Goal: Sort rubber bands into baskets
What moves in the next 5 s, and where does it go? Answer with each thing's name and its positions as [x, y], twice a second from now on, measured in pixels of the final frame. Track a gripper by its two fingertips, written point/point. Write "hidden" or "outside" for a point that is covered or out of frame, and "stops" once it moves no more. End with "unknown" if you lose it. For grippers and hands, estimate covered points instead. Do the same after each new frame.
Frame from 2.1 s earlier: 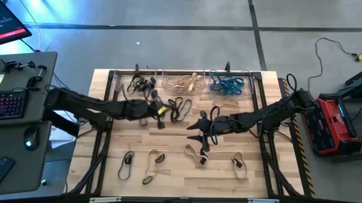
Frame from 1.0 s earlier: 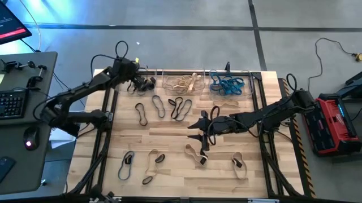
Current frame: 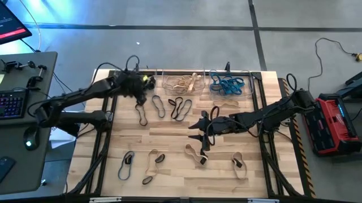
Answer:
blue rubber band: [126, 166] [126, 166] [126, 166] [126, 166] [128, 164] [142, 154] [156, 144] [168, 136] [173, 136] [176, 134] [180, 131]
robot's left gripper: [144, 90]/[147, 94] [142, 126]/[143, 130] [132, 145]/[132, 150] [132, 146]/[131, 152] [132, 150]/[132, 152] [133, 152]/[133, 152] [149, 144]/[149, 144] [171, 128]/[171, 128] [178, 127]/[178, 127] [183, 129]/[183, 129] [182, 123]/[182, 128]
robot's right gripper: [189, 136]/[189, 129] [190, 136]/[190, 129] [190, 137]/[190, 129] [190, 137]/[190, 129] [191, 138]/[191, 130] [191, 138]/[191, 130] [190, 138]/[190, 131] [183, 141]/[184, 134] [178, 136]/[178, 128] [177, 133]/[177, 128] [178, 130]/[178, 130]

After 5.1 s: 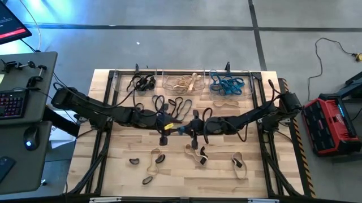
blue rubber band: [181, 131] [189, 122] [209, 94] [219, 86] [225, 86] stops
robot's left gripper: [182, 123]/[182, 129] [181, 118]/[182, 125] [175, 118]/[176, 124] [174, 119]/[175, 126] [174, 123]/[174, 129] [168, 126]/[168, 131] [160, 121]/[161, 127] [148, 116]/[149, 121] [146, 118]/[147, 124] [145, 121]/[146, 125] [145, 111]/[145, 111]
robot's right gripper: [178, 129]/[178, 129] [185, 120]/[185, 120] [207, 93]/[207, 93] [225, 78]/[225, 78] [231, 82]/[231, 82] [229, 85]/[233, 80] [215, 91]/[216, 91] [198, 110]/[198, 110] [191, 119]/[191, 119] stops

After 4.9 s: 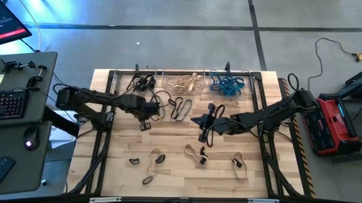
beige rubber band: [153, 162] [153, 162] [153, 162] [153, 162] [153, 162] [153, 162] [153, 162] [153, 161] [154, 155] [158, 139] [166, 113]
small black rubber band: [160, 158] [160, 158] [160, 158] [160, 158] [160, 158] [160, 158] [160, 158] [160, 158] [160, 156] [162, 153] [165, 150]
robot's left gripper: [146, 116]/[146, 116] [142, 86]/[142, 86] [137, 71]/[137, 72] [145, 79]/[145, 80] [150, 79]/[153, 84] [155, 115]/[155, 121] [157, 140]/[156, 147] [156, 142]/[156, 149] [156, 145]/[156, 146] [158, 129]/[158, 129] [167, 103]/[167, 103]

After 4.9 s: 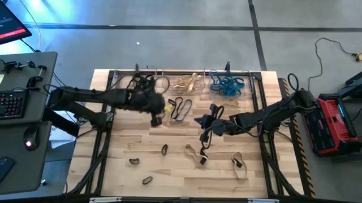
beige rubber band: [165, 117] [173, 96] [181, 80] [182, 82] stops
blue rubber band: [184, 111] [184, 111] [184, 111] [184, 111] [184, 111] [184, 111] [184, 111] [184, 110] [185, 108] [185, 106] [189, 102]
robot's left gripper: [165, 109]/[165, 109] [173, 82]/[173, 82] [180, 71]/[180, 71] [182, 74]/[182, 76] [190, 74]/[191, 79] [186, 83]/[187, 86] [171, 101]/[171, 105] [165, 116]/[164, 120] [162, 124]/[161, 128] stops
robot's right gripper: [195, 119]/[195, 119] [197, 120]/[197, 120] [197, 121]/[197, 121] [197, 124]/[197, 124] [196, 125]/[196, 123] [190, 126]/[192, 120] [185, 123]/[186, 118] [180, 122]/[181, 117] [182, 121]/[182, 118] [185, 112]/[185, 112] [190, 101]/[190, 101]

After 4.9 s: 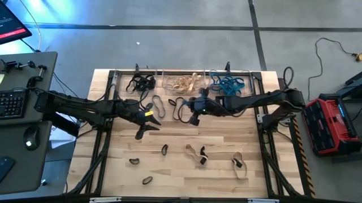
blue rubber band: [186, 104] [202, 96] [216, 89] [219, 89] [223, 89] [226, 88] [227, 88] hidden hidden hidden [227, 88]
robot's left gripper: [161, 125]/[160, 129] [160, 126]/[159, 130] [160, 126]/[159, 130] [160, 126]/[159, 130] [160, 126]/[159, 129] [160, 125]/[159, 129] [160, 125]/[159, 129] [160, 126]/[159, 130] [155, 133]/[155, 133] [142, 147]/[142, 147] [133, 154]/[131, 158]
robot's right gripper: [187, 105]/[187, 105] [210, 85]/[210, 85] [230, 78]/[230, 78] [228, 80]/[228, 80] [226, 81]/[226, 81] [224, 81]/[224, 81] [225, 86]/[226, 86] [220, 82]/[224, 81] [205, 87]/[205, 86] [196, 106]/[196, 106] [197, 118]/[197, 118]

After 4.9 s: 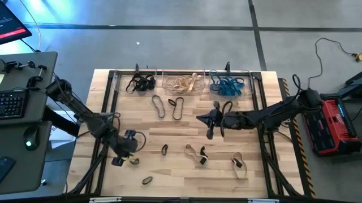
small black rubber band: [134, 161] [134, 161] hidden hidden hidden hidden hidden hidden hidden hidden [143, 84]
robot's left gripper: [135, 152]/[133, 156] [132, 157]/[129, 163] [133, 162]/[133, 163] [149, 147]/[149, 147] [150, 108]/[150, 108] [139, 85]/[139, 85] [140, 85]/[140, 85] [140, 81]/[141, 84] [152, 88]/[153, 95] [171, 110]/[170, 116] [176, 118]/[175, 122]

